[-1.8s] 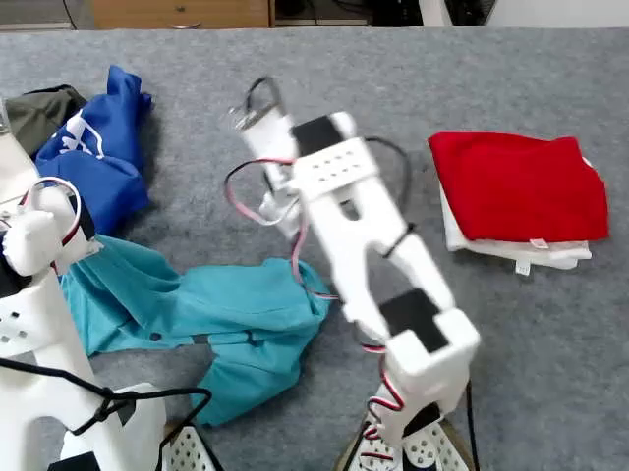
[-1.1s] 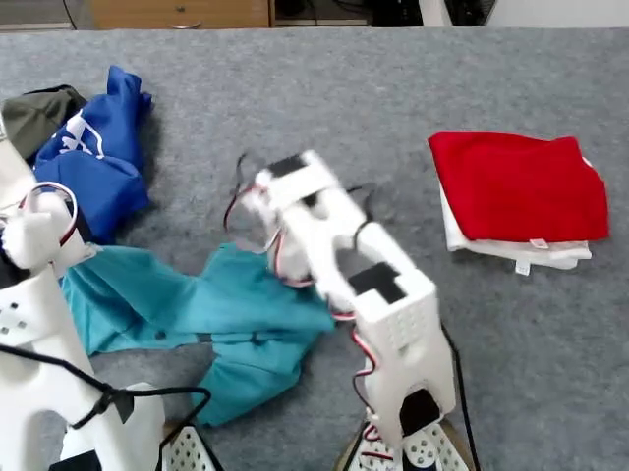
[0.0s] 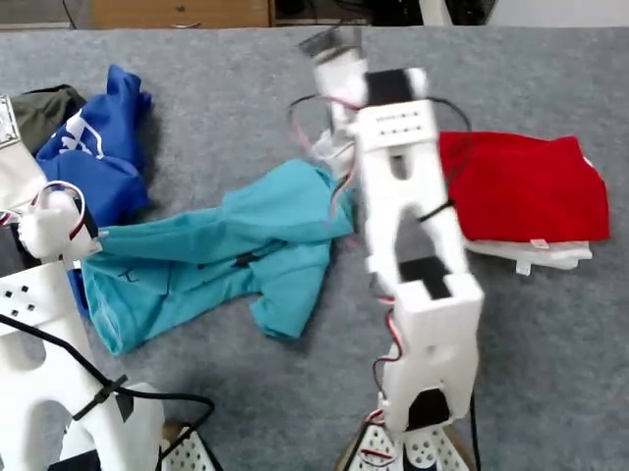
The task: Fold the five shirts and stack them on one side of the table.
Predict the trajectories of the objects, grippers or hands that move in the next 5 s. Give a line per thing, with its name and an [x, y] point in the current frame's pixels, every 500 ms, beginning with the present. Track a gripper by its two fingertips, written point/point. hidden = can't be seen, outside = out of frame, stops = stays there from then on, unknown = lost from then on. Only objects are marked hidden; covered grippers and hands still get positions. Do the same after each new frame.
teal T-shirt: [218, 256] [211, 274] [208, 297] [232, 294] stops
left gripper: [92, 241]/[86, 245] [92, 241]/[86, 245] [84, 241]/[77, 244] [88, 258]/[77, 258] [105, 260]/[96, 261] [122, 262]/[114, 264] stops
right gripper: [350, 184]/[330, 168] [303, 267]/[294, 259] [302, 313]/[295, 307] [350, 231]/[339, 228] [346, 233]/[331, 226] [341, 236]/[321, 225] [326, 241]/[306, 234] [329, 242]/[312, 234] [324, 246]/[313, 240] stops

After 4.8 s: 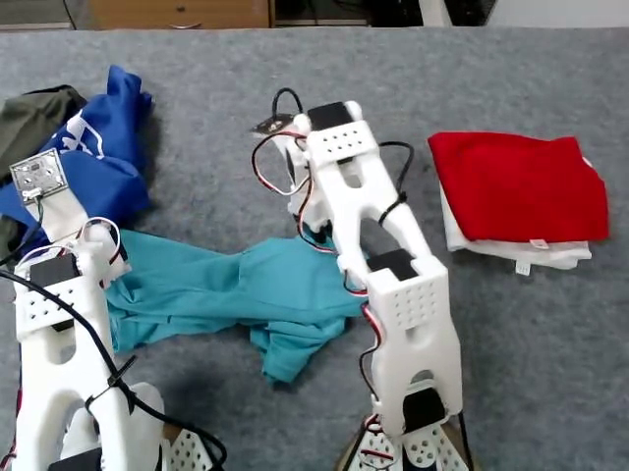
teal T-shirt: [235, 295] [235, 295] [235, 295] [235, 293] [240, 287] [245, 283] stops
right gripper: [326, 242]/[317, 237] [322, 251]/[312, 245] [317, 259]/[307, 253] [318, 251]/[309, 246] [325, 225]/[317, 221] [336, 212]/[327, 206] [347, 209]/[331, 201] [348, 200]/[323, 189] [341, 214]/[319, 206] [326, 219]/[314, 215] [323, 220]/[314, 217]

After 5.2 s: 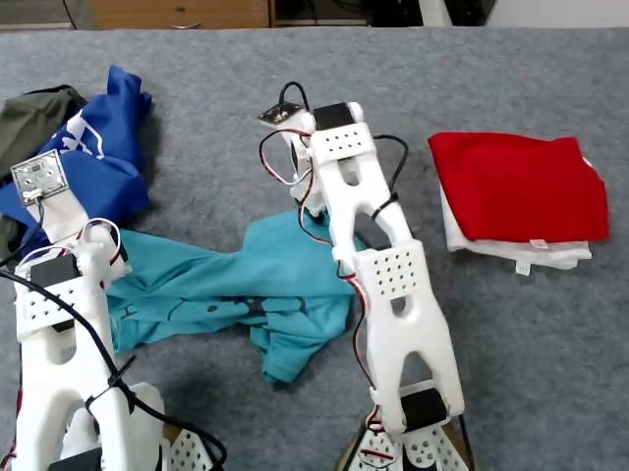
teal T-shirt: [245, 282] [249, 269] [246, 191] [291, 281] [328, 307] [360, 256] [344, 254] [344, 257] [310, 230] [276, 206] [275, 231]
left gripper: [122, 262]/[114, 264] [117, 240]/[109, 243] [31, 154]/[22, 158] [7, 345]/[4, 352] [12, 283]/[2, 286] [10, 253]/[3, 254] [5, 274]/[1, 278] [13, 251]/[6, 250] [68, 183]/[59, 184] [124, 129]/[114, 132] [138, 170]/[129, 173]
right gripper: [323, 221]/[314, 217] [316, 170]/[309, 165] [420, 35]/[395, 56] [573, 186]/[553, 189] [627, 206]/[619, 206] [627, 119]/[614, 121] [623, 89]/[611, 89] [597, 79]/[582, 75] [473, 50]/[460, 48] [358, 35]/[348, 34] [377, 91]/[367, 88]

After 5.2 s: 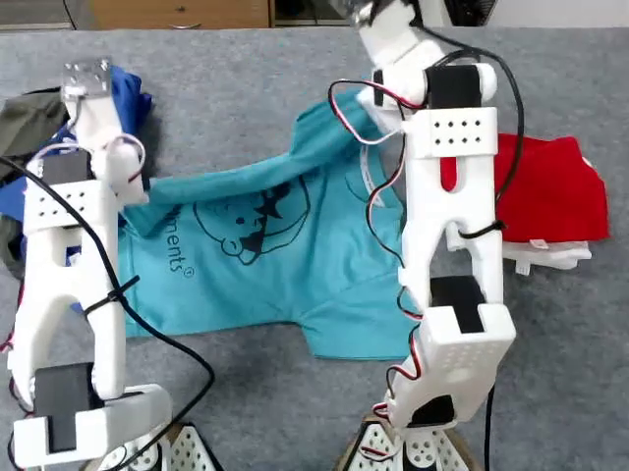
teal T-shirt: [275, 241] [278, 258] [274, 263] [276, 264] stops
left gripper: [143, 186]/[136, 189] [136, 232]/[128, 235] [128, 274]/[120, 276] [137, 303]/[129, 305] [141, 312]/[133, 314] [144, 317]/[136, 319] [145, 320]/[137, 322] [145, 315]/[115, 317] [115, 282]/[86, 287] [150, 263]/[125, 265] [147, 265]/[129, 267]
right gripper: [384, 113]/[374, 109] [392, 186]/[383, 182] [398, 284]/[390, 280] [411, 320]/[403, 315] [415, 330]/[407, 325] [416, 335]/[408, 330] [418, 340]/[410, 335] [411, 350]/[403, 326] [373, 341]/[369, 310] [356, 326]/[352, 300] [369, 272]/[362, 253]

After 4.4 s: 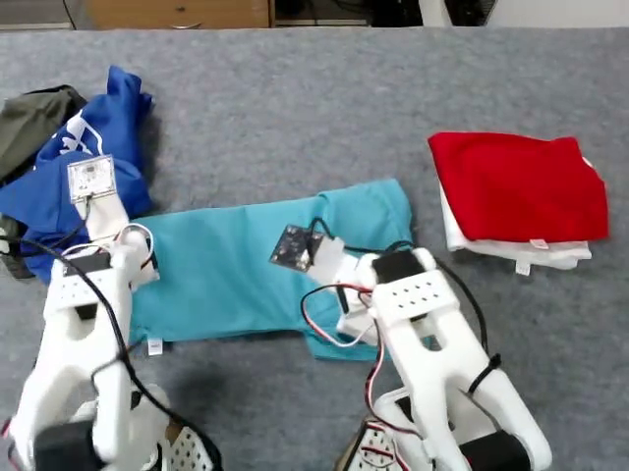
left gripper: [150, 263]/[124, 265] [148, 264]/[128, 267] [145, 266]/[132, 269] [142, 267]/[134, 270] [140, 261]/[131, 264] [145, 258]/[135, 262] [142, 269]/[132, 273] [131, 286]/[122, 289] [131, 291]/[122, 295] stops
right gripper: [353, 337]/[350, 309] [366, 283]/[360, 263] [380, 229]/[370, 216] [397, 200]/[386, 193] [402, 181]/[391, 171] [408, 191]/[398, 179] [397, 273]/[391, 254] [373, 370]/[369, 339] [364, 380]/[358, 350] [361, 382]/[355, 358] [356, 360]/[352, 350]

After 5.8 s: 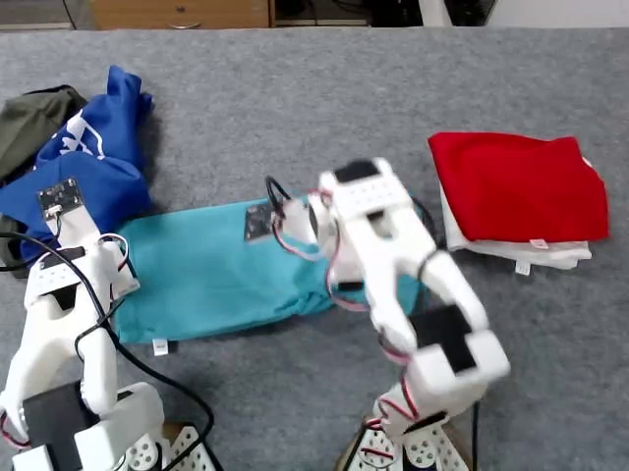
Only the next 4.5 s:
teal T-shirt: [269, 263] [258, 254] stops
left gripper: [131, 291]/[122, 295] [131, 291]/[122, 295] [131, 291]/[122, 295] [131, 291]/[122, 295] [131, 291]/[122, 295] [132, 291]/[123, 295] [133, 289]/[115, 295] [134, 287]/[108, 294] [143, 287]/[109, 296] [148, 286]/[112, 297]
right gripper: [347, 288]/[342, 282] [322, 229]/[317, 220] [319, 220]/[311, 197] [376, 234]/[371, 207] [382, 236]/[377, 214] [388, 237]/[383, 220] [391, 224]/[385, 209] [393, 210]/[386, 199] [391, 204]/[383, 195] [388, 204]/[380, 195]

